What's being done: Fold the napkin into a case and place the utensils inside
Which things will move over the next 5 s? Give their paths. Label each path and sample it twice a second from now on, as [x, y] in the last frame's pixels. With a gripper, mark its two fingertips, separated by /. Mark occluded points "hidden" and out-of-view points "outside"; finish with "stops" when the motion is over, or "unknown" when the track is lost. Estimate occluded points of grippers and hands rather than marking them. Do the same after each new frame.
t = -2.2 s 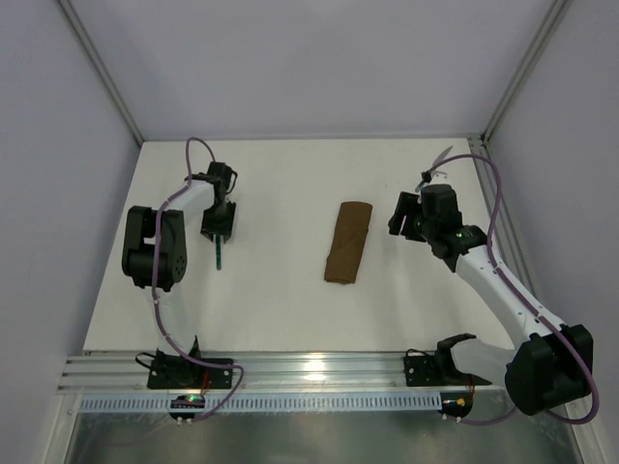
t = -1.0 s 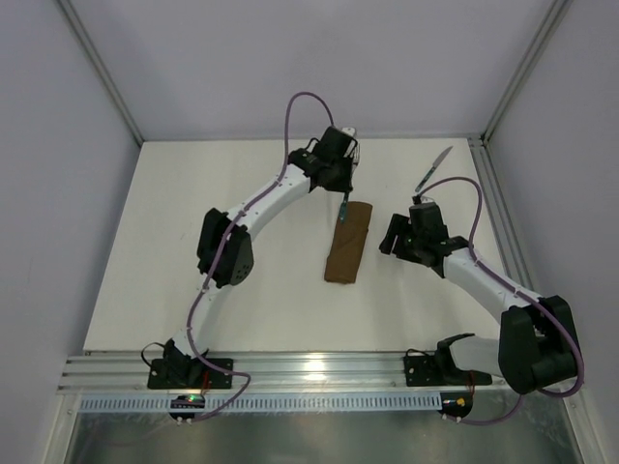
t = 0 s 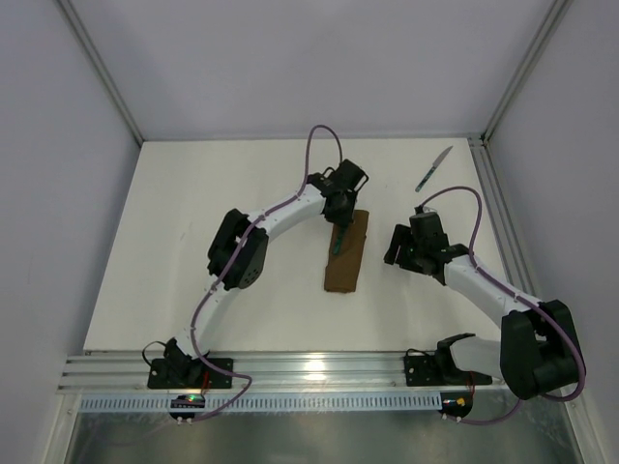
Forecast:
robot's left gripper: [345, 225]/[346, 225] [343, 230]/[344, 231] [346, 224]/[347, 224] [346, 227]/[347, 227] [346, 227]/[347, 227] [346, 227]/[347, 227] [342, 224]/[346, 225] [338, 226]/[349, 230] [308, 208]/[313, 209] [327, 224]/[333, 224] [330, 230]/[335, 230]
robot's right gripper: [386, 257]/[407, 264] [375, 254]/[393, 260] [371, 253]/[387, 258] [362, 198]/[369, 201] [351, 205]/[357, 209] [347, 212]/[350, 214] [344, 210]/[344, 210] [345, 210]/[345, 210] [338, 206]/[345, 207] [343, 218]/[351, 219] [340, 222]/[346, 223]

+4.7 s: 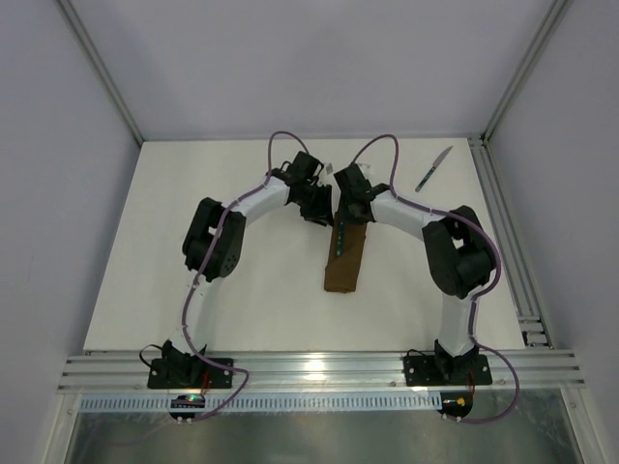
green-handled fork: [341, 227] [341, 227] [342, 227] [343, 232] [342, 240] stops
robot's right gripper: [341, 219]/[348, 220] [340, 224]/[346, 224] [341, 224]/[344, 225] [342, 231]/[345, 232] [340, 240]/[343, 240] [341, 244]/[344, 244] [340, 245]/[345, 246] [342, 229]/[352, 231] [342, 236]/[344, 237] [342, 240]/[344, 241] [352, 219]/[368, 223]

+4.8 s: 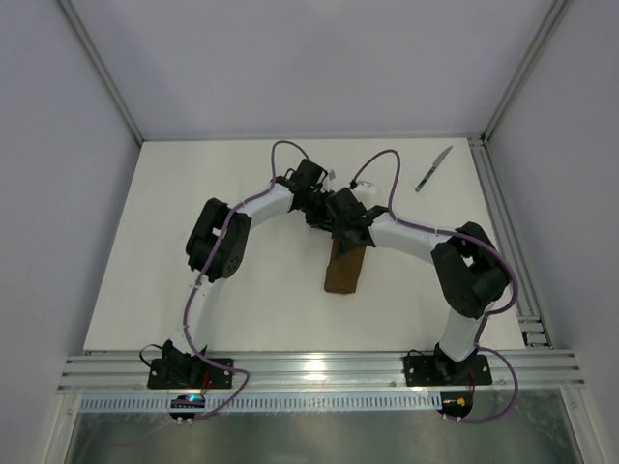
green-handled knife: [434, 168] [434, 168] [434, 168] [436, 180] [437, 198] [396, 246] [391, 252] [393, 252] [380, 228] [365, 214] [359, 215]
robot's left gripper: [334, 231]/[339, 231] [319, 223]/[328, 224] [265, 184]/[278, 188] [244, 185]/[258, 188] [262, 212]/[271, 215] [299, 238]/[307, 241] [298, 239]/[307, 242] [303, 241]/[311, 244] [320, 252]/[328, 254] [326, 251]/[335, 252] [331, 252]/[335, 252]
robot's right gripper: [341, 233]/[352, 235] [419, 161]/[438, 173] [426, 172]/[442, 180] [429, 179]/[432, 180] [434, 207]/[434, 207] [408, 226]/[415, 229] [378, 248]/[396, 251] [387, 251]/[388, 252] [389, 219]/[390, 219] [366, 217]/[367, 217] [362, 210]/[363, 210]

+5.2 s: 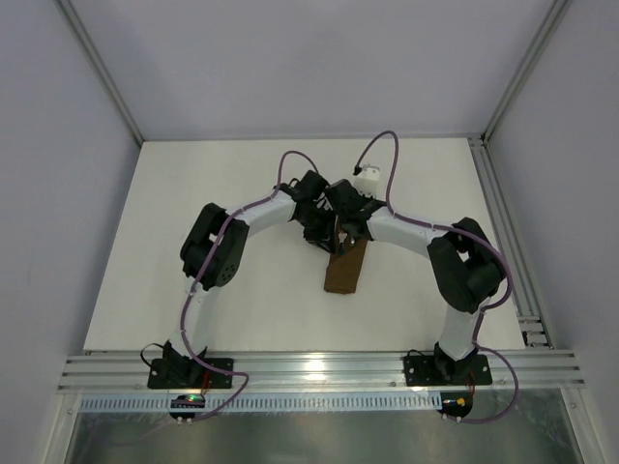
green-handled knife: [357, 216] [355, 224] [354, 229] [355, 232] [357, 234] [358, 239] stops
robot's right gripper: [360, 214]/[361, 214] [358, 227]/[359, 227] [355, 241]/[356, 241] [351, 242]/[360, 243] [356, 241]/[360, 241] [358, 247]/[360, 248] [357, 250]/[359, 250] [352, 241]/[369, 245] [386, 225]/[394, 229] [361, 218]/[373, 220] [362, 219]/[373, 221]

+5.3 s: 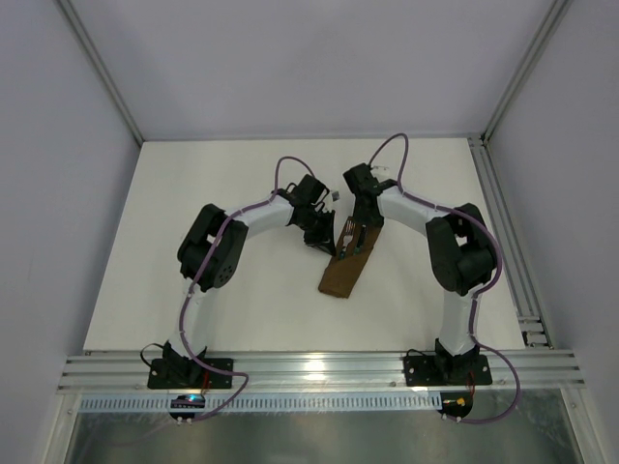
brown folded napkin: [349, 257] [349, 257] [349, 258] [350, 259] [350, 260] [350, 260] [350, 260] [350, 260] [351, 252] [365, 229] [381, 203]
green-handled fork: [344, 249] [344, 249] [344, 249] [345, 251] [345, 251] [345, 251] [345, 251] [345, 251] [346, 244] [360, 221] [377, 197]
green-handled knife: [360, 243] [360, 244] [358, 248] [357, 253] [356, 255] [356, 255] [356, 255] [356, 255] [357, 247] [372, 225] [387, 201]
robot's left gripper: [335, 254]/[335, 254] [335, 254]/[335, 254] [336, 254]/[336, 254] [336, 254]/[336, 254] [335, 254]/[336, 254] [329, 242]/[332, 243] [313, 241]/[315, 242] [301, 238]/[304, 239] [298, 237]/[300, 238] [285, 227]/[287, 228] [279, 226]/[281, 226]
robot's right gripper: [363, 223]/[374, 224] [365, 225]/[369, 226] [364, 229]/[368, 230] [363, 237]/[367, 238] [361, 230]/[375, 233] [379, 235]/[389, 240] [375, 247]/[387, 255] [366, 257]/[375, 263] [367, 255]/[368, 255] [382, 228]/[382, 229] [401, 203]/[401, 203]

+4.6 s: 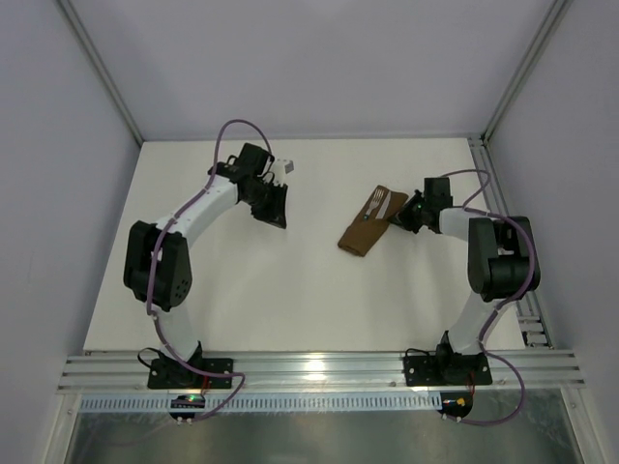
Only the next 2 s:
brown folded napkin: [372, 220] [385, 196] stops
green-handled fork: [368, 213] [381, 191] stops
green-handled knife: [379, 217] [391, 194] stops
robot's left gripper: [283, 226]/[286, 227] [276, 224]/[278, 224] [270, 223]/[275, 225] [218, 210]/[245, 219] [151, 258]/[186, 260]
robot's right gripper: [390, 220]/[390, 220] [402, 199]/[402, 199] [403, 189]/[411, 204] [435, 192]/[461, 213] [445, 246]/[475, 265]

